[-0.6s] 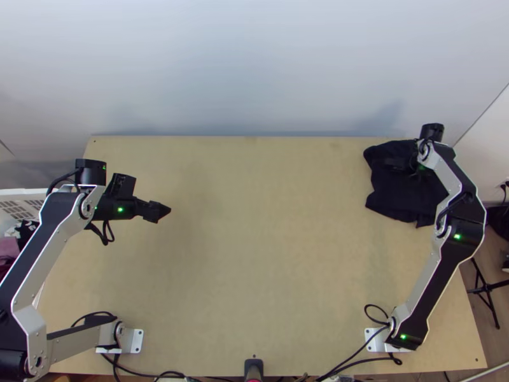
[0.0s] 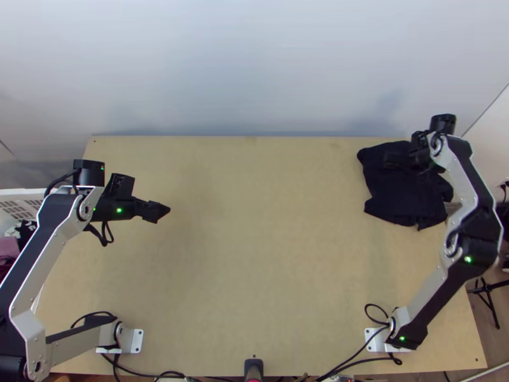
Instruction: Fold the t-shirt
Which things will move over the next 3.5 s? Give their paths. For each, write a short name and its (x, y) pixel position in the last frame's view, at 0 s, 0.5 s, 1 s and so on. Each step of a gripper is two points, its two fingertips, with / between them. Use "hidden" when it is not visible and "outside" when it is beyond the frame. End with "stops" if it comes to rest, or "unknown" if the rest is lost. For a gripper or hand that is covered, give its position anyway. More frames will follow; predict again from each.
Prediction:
robot's left gripper: (150, 206)/(171, 211) (137, 201)/(163, 209) (114, 204)/(146, 213) (107, 218)/(141, 227) (113, 226)/(145, 234) (117, 228)/(148, 236) stops
robot's right gripper: (385, 162)/(411, 165) (399, 174)/(431, 175) (410, 204)/(445, 207) (403, 221)/(440, 223) (385, 226)/(420, 227) (377, 228)/(414, 228) stops

